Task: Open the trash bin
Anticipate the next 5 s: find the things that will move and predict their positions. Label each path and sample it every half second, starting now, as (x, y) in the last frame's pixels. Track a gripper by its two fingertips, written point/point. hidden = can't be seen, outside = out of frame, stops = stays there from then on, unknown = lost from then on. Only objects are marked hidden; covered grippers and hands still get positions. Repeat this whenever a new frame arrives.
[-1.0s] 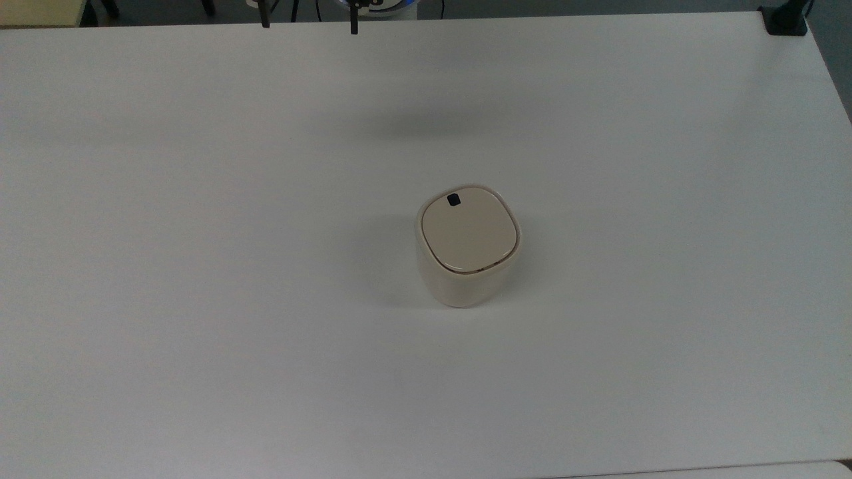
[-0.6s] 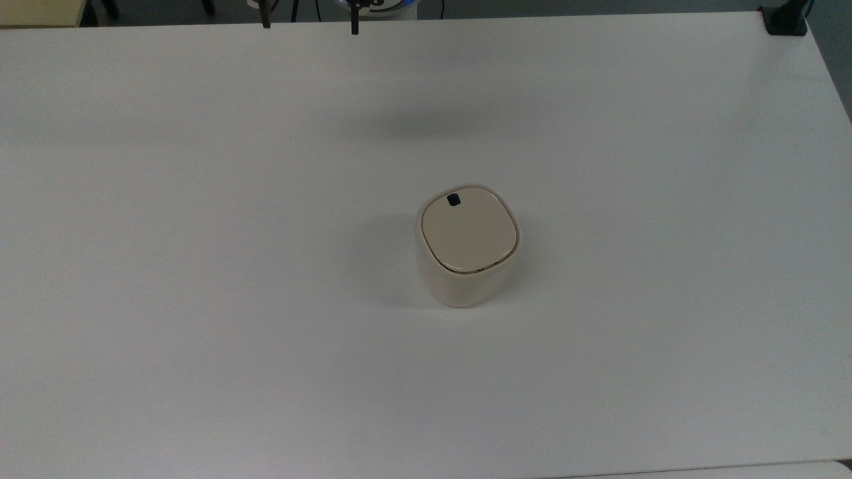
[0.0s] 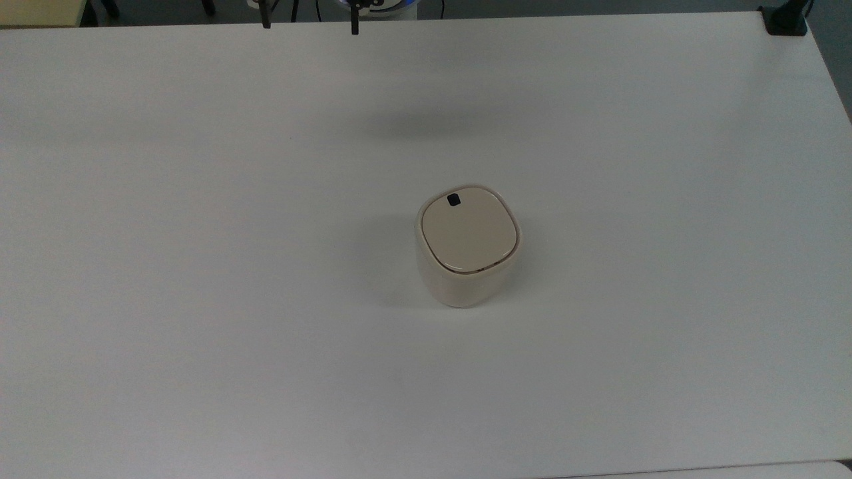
beige trash bin lid: (469, 230) (469, 230) (469, 230) (469, 230) (469, 230) (469, 230) (470, 231) (478, 235) (492, 241) stops
black robot gripper: (266, 27)/(354, 33) (275, 32)/(349, 36) (301, 38)/(327, 40) (342, 67)/(349, 68) (400, 134)/(407, 133) (441, 189)/(447, 189) (455, 215)/(462, 214) (449, 201)/(456, 200) (409, 136)/(415, 135) (342, 52)/(348, 52) (307, 27)/(315, 28)

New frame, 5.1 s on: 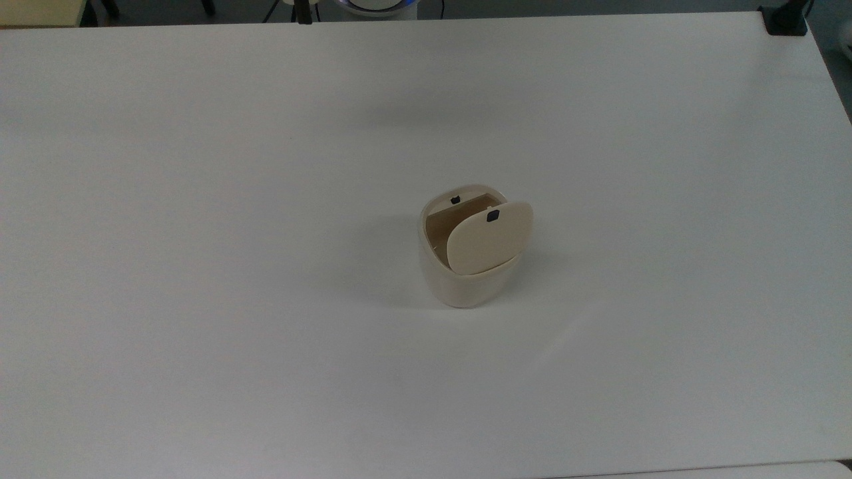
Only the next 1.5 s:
black robot gripper: (301, 23)/(309, 24) (301, 24)/(309, 24) (279, 21)/(323, 22) (251, 12)/(334, 15)

